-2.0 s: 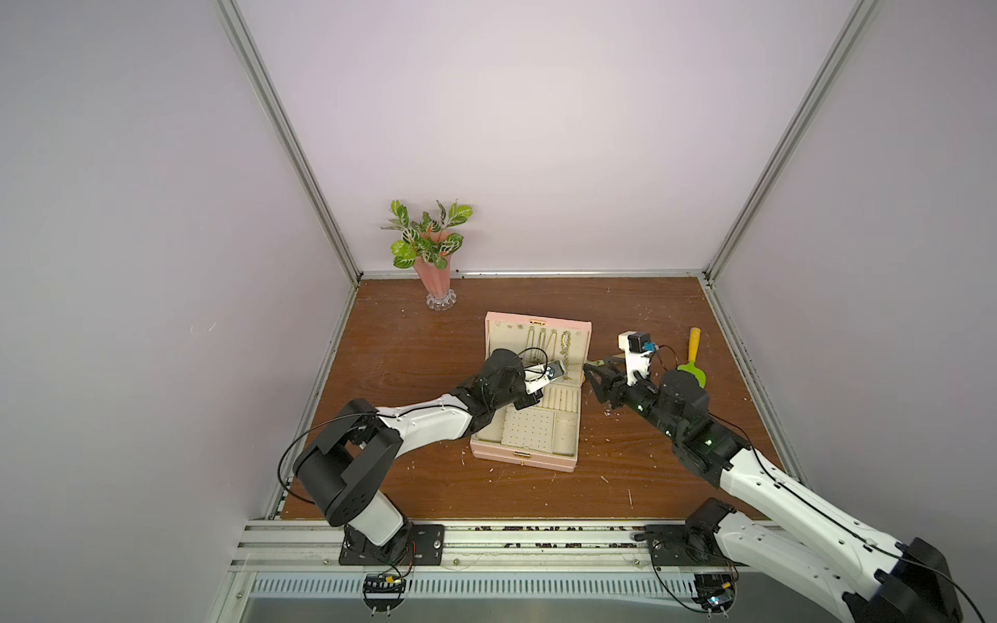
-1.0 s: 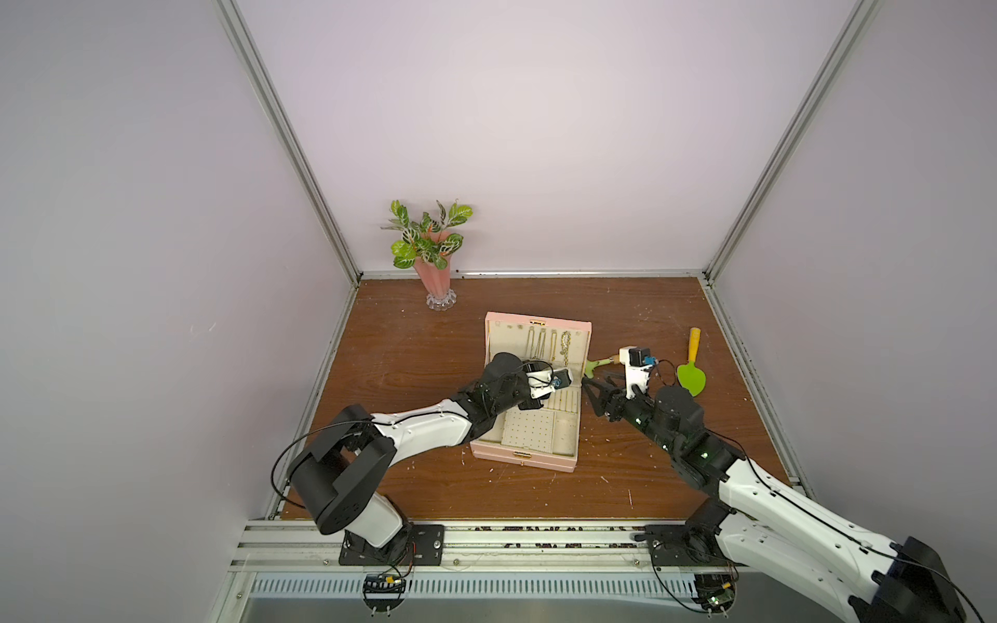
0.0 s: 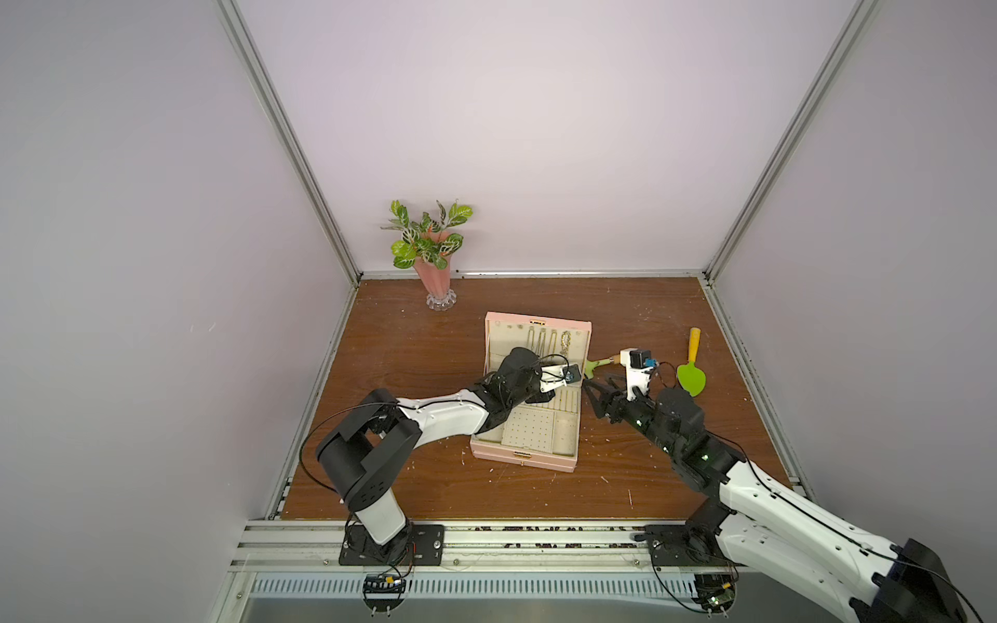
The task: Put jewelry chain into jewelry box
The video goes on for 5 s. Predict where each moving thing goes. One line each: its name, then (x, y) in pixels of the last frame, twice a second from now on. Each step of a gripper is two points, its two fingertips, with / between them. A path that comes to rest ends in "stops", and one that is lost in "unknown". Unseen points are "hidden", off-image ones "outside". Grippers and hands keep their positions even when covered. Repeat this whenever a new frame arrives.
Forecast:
robot's right gripper: (583, 380)/(602, 373) (572, 384)/(584, 383) (561, 353)/(569, 356) (558, 351)/(565, 355) (557, 346)/(565, 350) (549, 343)/(557, 347) (553, 342)/(560, 346) (556, 341)/(561, 343) (559, 342)/(559, 342) (556, 349)/(556, 349) (558, 354)/(558, 354)

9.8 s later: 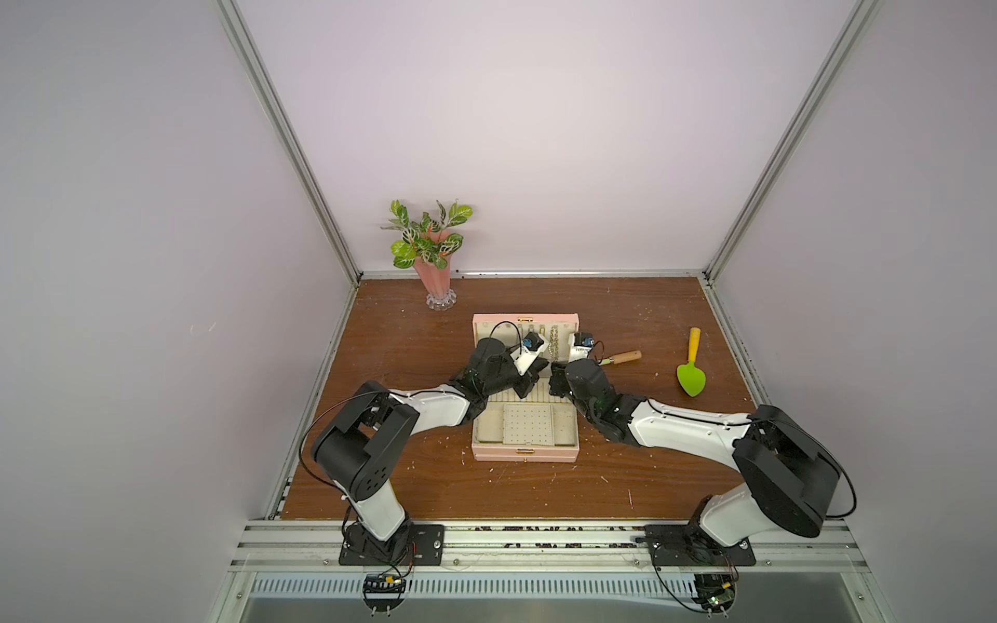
robot's left gripper: (548, 363)/(548, 363) (548, 363)/(548, 363) (548, 362)/(548, 362) (549, 363)/(549, 363) (550, 366)/(550, 366) (550, 367)/(550, 367) (550, 366)/(550, 367) (550, 354)/(552, 357) (547, 346)/(555, 356) (509, 342)/(533, 366) (398, 362)/(435, 360)
robot's right gripper: (552, 360)/(556, 361) (558, 359)/(558, 359) (559, 355)/(559, 355) (560, 346)/(560, 346) (563, 344)/(563, 344) (563, 344)/(566, 344) (560, 344)/(567, 344) (559, 345)/(568, 346) (558, 346)/(571, 346) (582, 363)/(609, 358) (664, 362)/(701, 369)

